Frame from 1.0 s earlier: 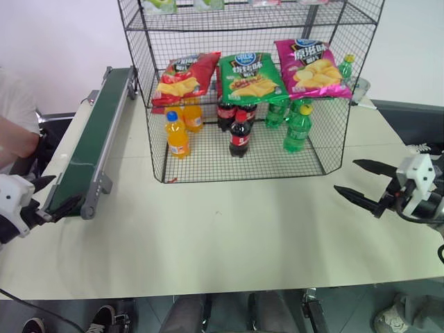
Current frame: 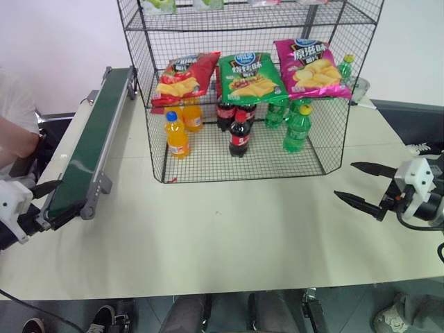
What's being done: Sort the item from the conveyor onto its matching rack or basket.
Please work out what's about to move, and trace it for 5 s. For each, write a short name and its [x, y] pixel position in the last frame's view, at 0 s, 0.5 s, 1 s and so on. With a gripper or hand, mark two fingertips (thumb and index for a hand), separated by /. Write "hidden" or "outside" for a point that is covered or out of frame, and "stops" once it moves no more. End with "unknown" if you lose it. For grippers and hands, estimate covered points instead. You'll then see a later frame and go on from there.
red chip bag: [185, 77] [185, 77] [185, 77] [157, 64] [86, 45] [112, 74] [107, 89] [98, 107] [90, 128] [79, 152] [69, 182]
left gripper: [62, 181]/[86, 200] [62, 180]/[86, 199] [62, 180]/[87, 201] [63, 181]/[90, 199] [61, 181]/[89, 199] [51, 170]/[83, 194] [46, 180]/[80, 200] [32, 196]/[57, 218] [32, 200]/[54, 222] [37, 197]/[58, 219] [43, 198]/[63, 219]
right gripper: [350, 164]/[334, 191] [348, 162]/[332, 189] [346, 160]/[330, 189] [326, 159]/[311, 188] [287, 155]/[271, 182] [233, 177]/[228, 212] [229, 174]/[223, 207] [230, 176]/[224, 209] [231, 176]/[225, 208] stops
human hand on the right: outside outside [121, 80]/[142, 106] [138, 70]/[139, 83] [68, 47]/[67, 54] [108, 78]/[111, 86] [51, 75]/[55, 85] outside outside outside outside

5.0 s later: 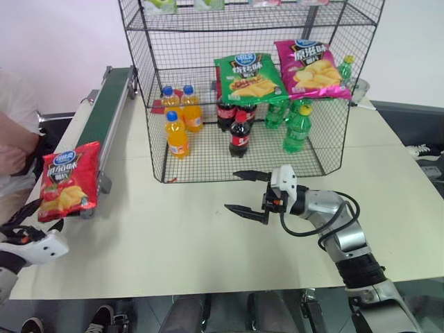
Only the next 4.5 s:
red chip bag: [69, 182] [63, 185] [66, 182] [93, 150] [131, 112] [169, 74] [175, 68] [175, 71] [174, 74] [171, 75]
left gripper: [43, 198]/[63, 219] [58, 192]/[61, 199] [57, 185]/[59, 191] [84, 149]/[86, 155] [123, 111]/[125, 117] [162, 73]/[164, 78] [176, 67]/[177, 72] [174, 63]/[182, 82] [168, 78]/[187, 106] [159, 112]/[184, 133]
right gripper: [232, 173]/[224, 205] [237, 173]/[228, 204] [250, 167]/[241, 198] [272, 155]/[258, 184] [282, 141]/[263, 169] [291, 127]/[269, 154] [293, 121]/[269, 148] [292, 120]/[268, 147] [295, 126]/[272, 153] [301, 132]/[280, 160]

